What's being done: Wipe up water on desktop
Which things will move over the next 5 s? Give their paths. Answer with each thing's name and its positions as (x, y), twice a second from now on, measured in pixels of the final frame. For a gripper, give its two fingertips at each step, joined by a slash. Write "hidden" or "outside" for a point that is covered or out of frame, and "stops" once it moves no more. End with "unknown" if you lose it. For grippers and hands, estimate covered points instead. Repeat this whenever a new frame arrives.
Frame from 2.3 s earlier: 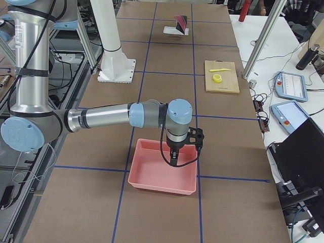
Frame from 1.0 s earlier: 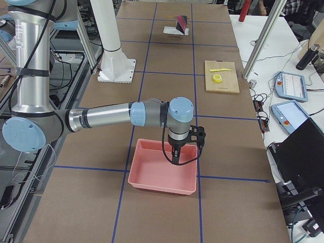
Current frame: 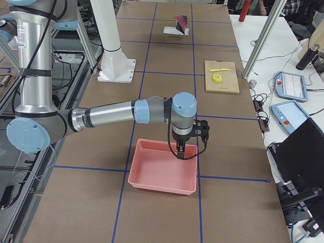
robot's left gripper: outside outside outside outside (192, 5)/(192, 9) (190, 9)/(190, 13) (188, 11)/(188, 15) (186, 14)/(186, 18) (185, 17)/(185, 19) (185, 17)/(185, 17) (185, 13)/(185, 13)
robot's right gripper: (180, 139)/(180, 156) (180, 138)/(180, 156) (180, 138)/(180, 156) (180, 138)/(180, 155) (180, 135)/(182, 151) (180, 131)/(183, 147) (181, 131)/(184, 146) (183, 129)/(186, 145) (184, 128)/(187, 143) (185, 127)/(188, 142) (188, 123)/(190, 139)

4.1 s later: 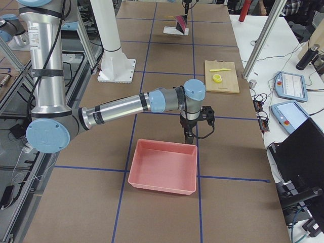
pink and grey cloth: (181, 24) (183, 21) (185, 18) (186, 16) hidden hidden hidden (188, 55) (185, 57) (181, 60) (179, 62)
robot's left gripper: (185, 17)/(185, 19) (184, 17)/(184, 17) (186, 12)/(186, 12) (191, 8)/(191, 8) (198, 12)/(198, 12) (197, 25)/(197, 25) (195, 32)/(195, 33) (190, 44)/(190, 44) (185, 50)/(185, 50) (180, 51)/(180, 51) (178, 50)/(178, 50)
robot's right gripper: (184, 128)/(187, 143) (185, 127)/(188, 142) (189, 122)/(190, 138) (193, 117)/(195, 132) (193, 103)/(197, 117) (194, 71)/(198, 83) (180, 54)/(187, 64) (172, 52)/(179, 61) (171, 52)/(177, 60) (172, 54)/(176, 59) (172, 54)/(176, 59)

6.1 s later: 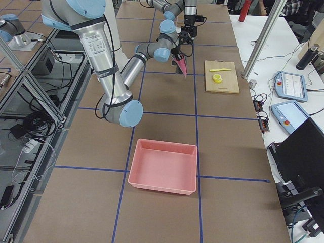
pink and grey cloth: (180, 65) (181, 79) (181, 93) (178, 103) (175, 112) (174, 111) (169, 106) (162, 98) (162, 97) (173, 108) (185, 118)
robot's left gripper: (184, 44)/(190, 45) (191, 32)/(197, 33) (192, 27)/(196, 30) (194, 17)/(196, 21) (194, 11)/(195, 16) (194, 9)/(196, 15) (194, 9)/(196, 15) stops
robot's right gripper: (178, 59)/(178, 60) (183, 70)/(183, 70) (181, 86)/(181, 86) (176, 96)/(176, 96) (175, 104)/(175, 105) (172, 106)/(172, 106) (166, 99)/(166, 100) (157, 90)/(157, 90) (156, 88)/(156, 88) (169, 99)/(169, 100) (187, 113)/(187, 114)

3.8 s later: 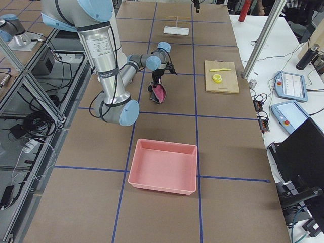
pink and grey cloth: (157, 93) (169, 104) (181, 114) (185, 118) (171, 104) (157, 90) (155, 88) (165, 91) (179, 95) (192, 100) (192, 113)
robot's right gripper: (154, 87)/(154, 87) (163, 94)/(163, 94) (181, 109)/(181, 109) (189, 114)/(190, 114) (177, 100)/(177, 101) (156, 83)/(156, 83) (153, 78)/(154, 78) (166, 90)/(166, 90) (178, 98)/(178, 98) (192, 97)/(192, 97) (200, 91)/(200, 91)

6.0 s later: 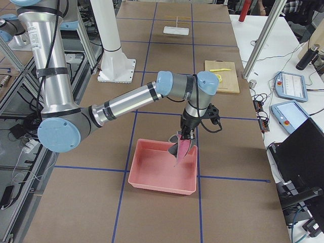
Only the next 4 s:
pink and grey cloth: (181, 147) (173, 163) (172, 165) stops
robot's left gripper: outside/(189, 1) outside/(189, 1) outside/(189, 1) outside/(189, 0) outside outside outside stops
robot's right gripper: (182, 138)/(183, 139) (175, 143)/(177, 148) (184, 144)/(189, 159) (190, 146)/(195, 163) (194, 151)/(197, 169) (191, 154)/(193, 172) stops

